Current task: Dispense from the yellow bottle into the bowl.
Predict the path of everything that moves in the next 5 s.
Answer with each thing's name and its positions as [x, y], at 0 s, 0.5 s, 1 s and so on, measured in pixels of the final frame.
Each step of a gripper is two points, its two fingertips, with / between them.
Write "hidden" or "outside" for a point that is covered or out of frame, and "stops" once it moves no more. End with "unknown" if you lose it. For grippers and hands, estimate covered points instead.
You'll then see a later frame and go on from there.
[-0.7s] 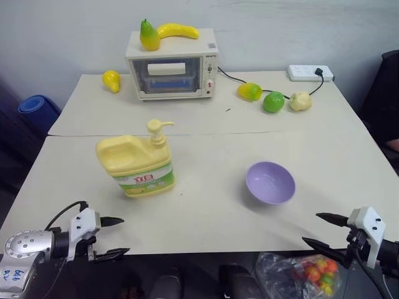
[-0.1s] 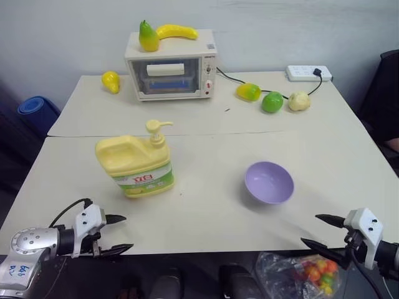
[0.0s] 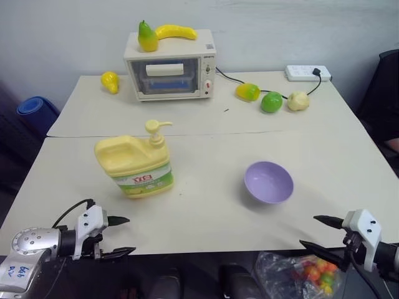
purple bowl: [270, 183] [270, 183] [270, 183] [271, 182] [269, 175] [243, 153] [217, 145] [207, 143] [195, 142] [184, 133] [178, 129]
yellow bottle pump head: [156, 126] [156, 126] [156, 126] [156, 126] [156, 126] [151, 125] [146, 125] [142, 124] stops
left gripper: [130, 221]/[137, 248] [153, 186]/[151, 222] [168, 167]/[161, 208] [170, 169]/[164, 210] [166, 151]/[163, 189] [150, 109]/[151, 129] [145, 102]/[144, 105] [148, 112]/[148, 115] [147, 120]/[146, 123] [145, 117]/[145, 119] [144, 118]/[144, 121]
right gripper: [313, 217]/[299, 240] [288, 201]/[277, 227] [270, 192]/[261, 213] [262, 192]/[257, 201] [261, 189]/[256, 194] [241, 170]/[238, 177] [221, 161]/[220, 169] [213, 159]/[212, 167] [203, 158]/[203, 167] [195, 151]/[195, 159] [190, 148]/[191, 157]

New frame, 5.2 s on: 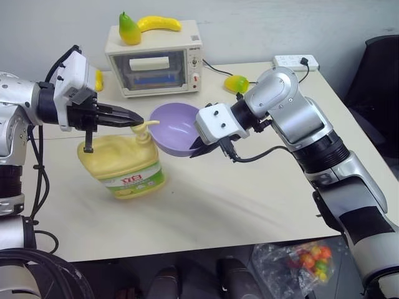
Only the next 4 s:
purple bowl: [176, 130] [176, 131] [176, 133] [176, 133] [177, 132] [202, 142] [263, 162] [299, 175] [298, 176]
yellow bottle pump head: [142, 127] [142, 128] [142, 130] [144, 125] [142, 126] [143, 126] [145, 125] [148, 125] [149, 124]
left gripper: [144, 120]/[143, 123] [143, 122]/[143, 125] [142, 124]/[142, 127] [146, 118]/[145, 120] [137, 102]/[136, 105] [135, 100]/[134, 108] [144, 108]/[141, 131] [151, 122]/[146, 154] [151, 138]/[146, 168]
right gripper: [189, 149]/[190, 158] [189, 150]/[190, 159] [188, 151]/[190, 160] [189, 151]/[190, 159] [190, 152]/[191, 160] [211, 160]/[211, 168] [260, 179]/[257, 184] [289, 184]/[284, 194] [294, 174]/[286, 201]

